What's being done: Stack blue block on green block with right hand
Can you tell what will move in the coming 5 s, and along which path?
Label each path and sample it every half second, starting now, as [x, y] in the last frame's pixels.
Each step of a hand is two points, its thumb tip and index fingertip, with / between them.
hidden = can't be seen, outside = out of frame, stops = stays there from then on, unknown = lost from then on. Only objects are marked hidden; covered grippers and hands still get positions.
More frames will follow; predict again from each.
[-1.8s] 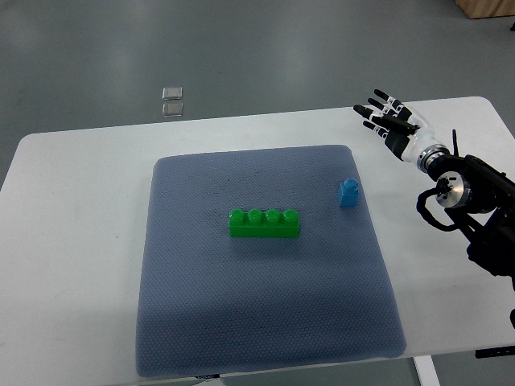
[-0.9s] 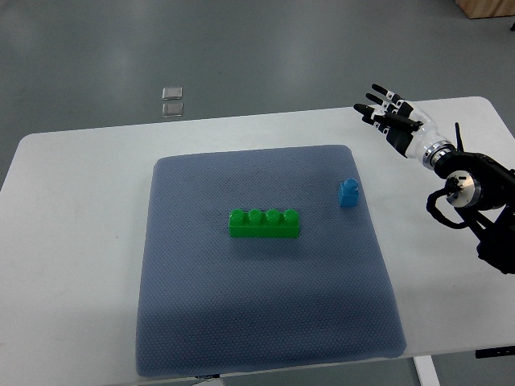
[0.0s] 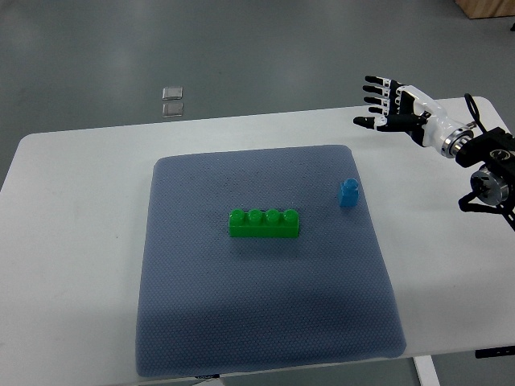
small blue block: [348, 193] [348, 193] [348, 193] [348, 193] [348, 193] [348, 193] [348, 193] [348, 193] [342, 186] [332, 176] [323, 167]
right robot hand: [354, 121]/[366, 79] [365, 164]/[355, 117] [369, 192]/[346, 145] [365, 197]/[343, 157] [361, 201]/[340, 169] [357, 204]/[337, 176] [356, 201]/[337, 179] [354, 198]/[338, 179] [349, 190]/[332, 174] [339, 180]/[323, 166] [330, 171]/[314, 157]

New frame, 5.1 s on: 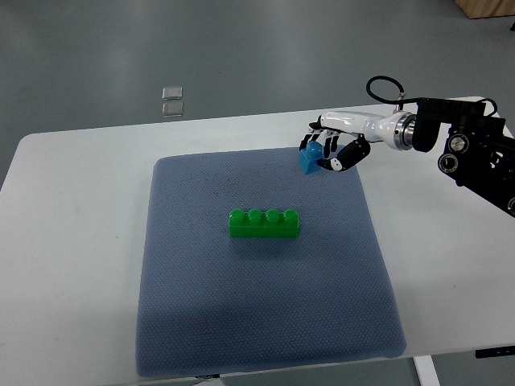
small blue block: [311, 158] [269, 175] [250, 206] [255, 212] [266, 212] [271, 214] stops
right robot hand: [318, 162]/[301, 148] [279, 178]/[256, 167] [262, 208]/[237, 200] [266, 212]/[241, 207] [277, 212]/[253, 209] [282, 214]/[258, 211] stops

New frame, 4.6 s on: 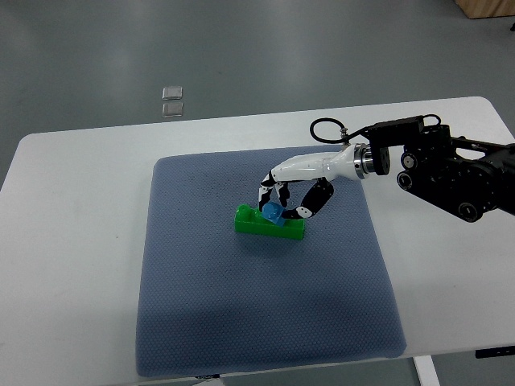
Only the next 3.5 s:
right robot hand: [283, 214]/[261, 211] [282, 216]/[260, 212] [281, 219]/[259, 213] [280, 223]/[260, 216] [286, 221]/[262, 209] [301, 191]/[280, 172] [319, 147]/[307, 119] [334, 112]/[328, 77]

